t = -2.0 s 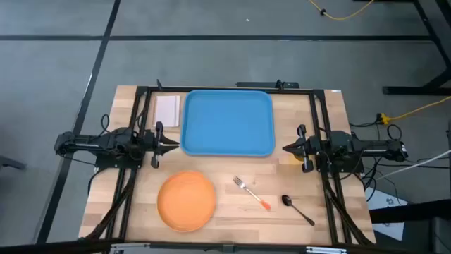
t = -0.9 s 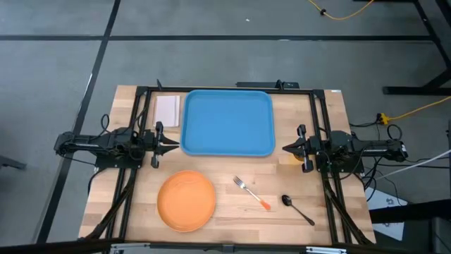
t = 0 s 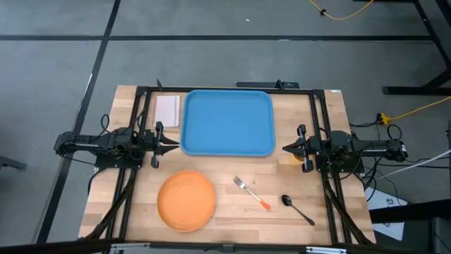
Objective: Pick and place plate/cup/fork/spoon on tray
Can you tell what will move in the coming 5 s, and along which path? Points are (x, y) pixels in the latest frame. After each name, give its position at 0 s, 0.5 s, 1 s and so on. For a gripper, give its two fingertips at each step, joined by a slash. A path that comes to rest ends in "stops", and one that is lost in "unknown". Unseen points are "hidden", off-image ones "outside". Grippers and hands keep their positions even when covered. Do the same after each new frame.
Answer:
left gripper: (180, 143)/(179, 146) (180, 141)/(179, 144) (179, 140)/(179, 143) (180, 137)/(179, 140) (178, 133)/(179, 135) (178, 129)/(178, 132) stops
right gripper: (283, 147)/(283, 149) (283, 147)/(283, 149) (282, 148)/(282, 149) (306, 140)/(306, 142) (330, 128)/(330, 131) (299, 125)/(299, 127) (293, 128)/(293, 130) (292, 133)/(291, 135) (298, 138)/(295, 140) (302, 142)/(295, 147) (301, 147)/(295, 151)

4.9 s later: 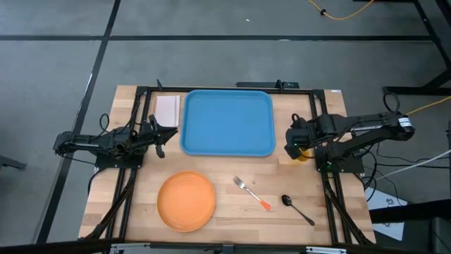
yellow cup: (301, 155) (301, 155) hidden hidden (259, 108) (259, 104) stops
right gripper: (302, 146)/(295, 151) (301, 149)/(296, 152) (298, 146)/(295, 149) (296, 143)/(295, 145) (273, 116)/(271, 118) (264, 101)/(262, 103) (264, 99)/(262, 101) (264, 101)/(262, 103) (266, 97)/(262, 102) (270, 96)/(265, 102) (275, 126)/(270, 133)

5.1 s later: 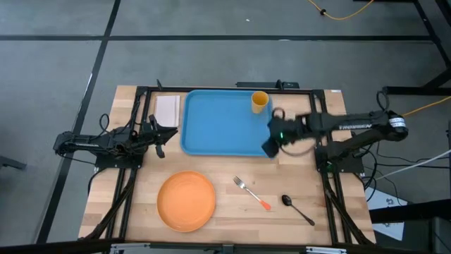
black spoon: (297, 209) (297, 209) (297, 209) hidden hidden hidden hidden (254, 135) stops
right gripper: (276, 134)/(271, 140) (289, 175)/(286, 183) (297, 197)/(292, 204) (297, 203)/(293, 208) (296, 205)/(293, 209) (295, 207)/(294, 209) (277, 174)/(275, 175) (258, 141)/(256, 142) (254, 132)/(252, 132) (256, 131)/(253, 132) (256, 140)/(253, 141)

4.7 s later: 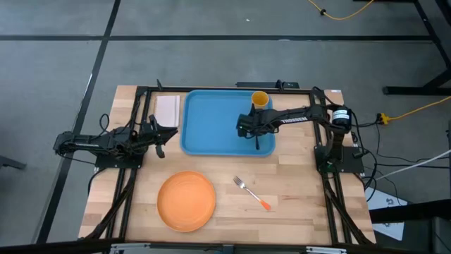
fork with orange handle: (252, 193) (252, 193) (252, 193) (252, 193) (252, 193) (252, 193) (252, 188) (244, 155) (242, 129) stops
right gripper: (256, 131)/(254, 132) (256, 145)/(252, 147) (256, 159)/(250, 163) (255, 174)/(248, 179) (254, 188)/(248, 194) (253, 192)/(250, 194) (252, 187)/(250, 189) (244, 154)/(242, 155) (243, 128)/(241, 129) stops

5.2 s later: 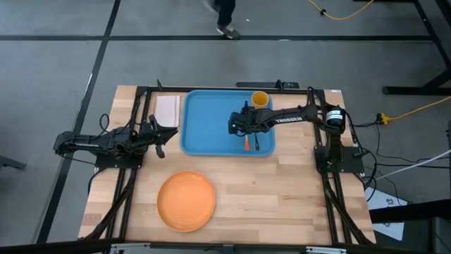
right gripper: (247, 130)/(245, 131) (247, 130)/(245, 131) (248, 130)/(245, 131) (249, 130)/(244, 131) (250, 129)/(244, 131) (250, 129)/(242, 131) (247, 136)/(239, 138) (244, 163)/(238, 168) (235, 179)/(228, 185) (226, 190)/(219, 195) (220, 193)/(211, 197)

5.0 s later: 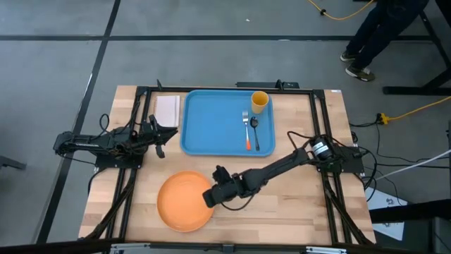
orange plate: (186, 201) (186, 201) (186, 201) (186, 201) (188, 196) (193, 173) (205, 145) (215, 123) stops
right gripper: (220, 193)/(211, 197) (219, 192)/(211, 195) (218, 191)/(209, 195) (214, 192)/(211, 194) (215, 187)/(213, 188) (219, 167)/(217, 168) (228, 140)/(225, 141) (235, 119)/(233, 119) (236, 120)/(234, 121) (238, 122)/(236, 123) (239, 123)/(236, 123)

